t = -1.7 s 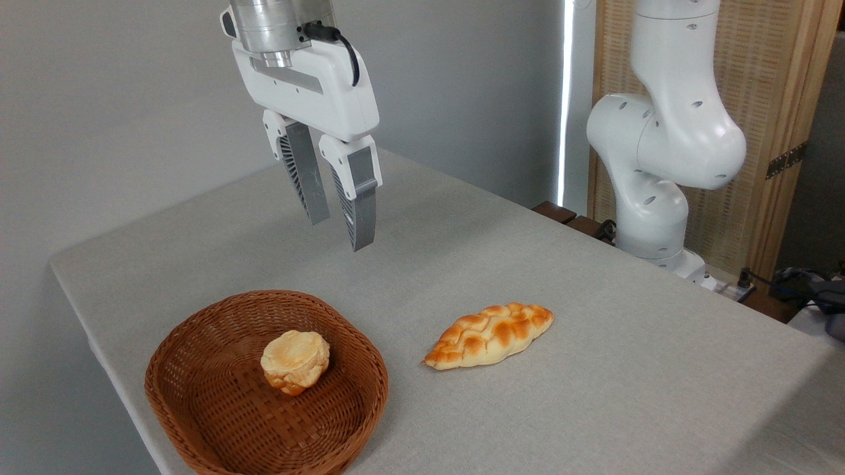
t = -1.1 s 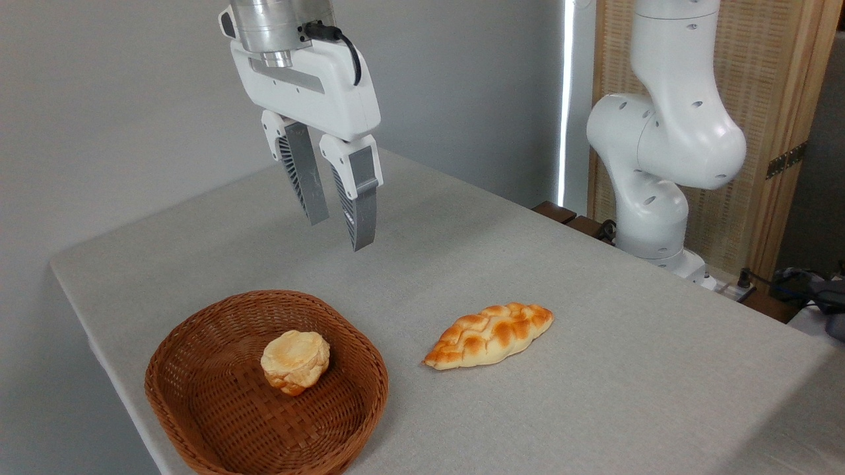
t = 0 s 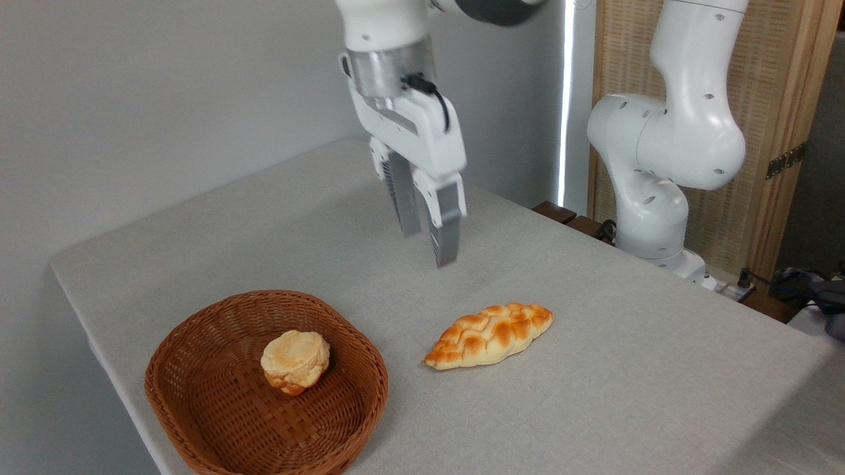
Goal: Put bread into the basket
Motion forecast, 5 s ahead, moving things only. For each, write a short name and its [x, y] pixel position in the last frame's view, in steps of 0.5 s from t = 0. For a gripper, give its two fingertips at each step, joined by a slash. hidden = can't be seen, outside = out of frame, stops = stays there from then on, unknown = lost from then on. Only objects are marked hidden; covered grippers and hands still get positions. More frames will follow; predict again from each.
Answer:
long braided bread: [488, 335] [488, 335] [488, 335] [488, 335] [488, 335] [488, 335] [488, 335] [488, 335] [484, 333] [424, 304] [331, 290]
white gripper with gray fingers: [411, 235]/[446, 264] [441, 262]/[475, 293] [471, 289]/[504, 323] [479, 299]/[511, 334] [481, 306]/[512, 341] [483, 313]/[514, 348] [484, 315]/[510, 347] [485, 317]/[507, 346] [482, 319]/[498, 340] [426, 292]/[441, 309] [338, 278]/[354, 295]

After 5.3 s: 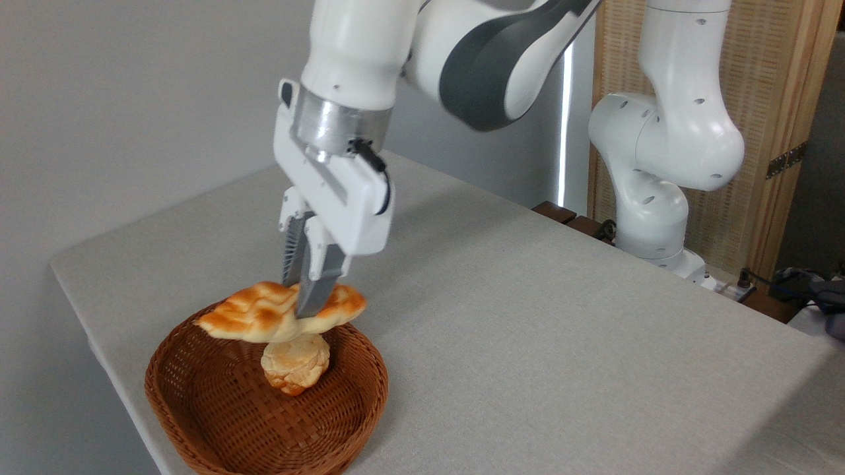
long braided bread: [280, 311] [263, 319] [263, 325] [266, 331] [275, 357] [293, 404] [300, 424] stops
white gripper with gray fingers: [289, 300]/[304, 317] [271, 307]/[284, 326] [271, 313]/[286, 333] [270, 308]/[289, 339] [267, 300]/[291, 344] [263, 296]/[291, 341] [284, 260]/[320, 303] [307, 229]/[348, 267] [319, 216]/[361, 249] [329, 205]/[372, 234] [333, 202]/[376, 231]

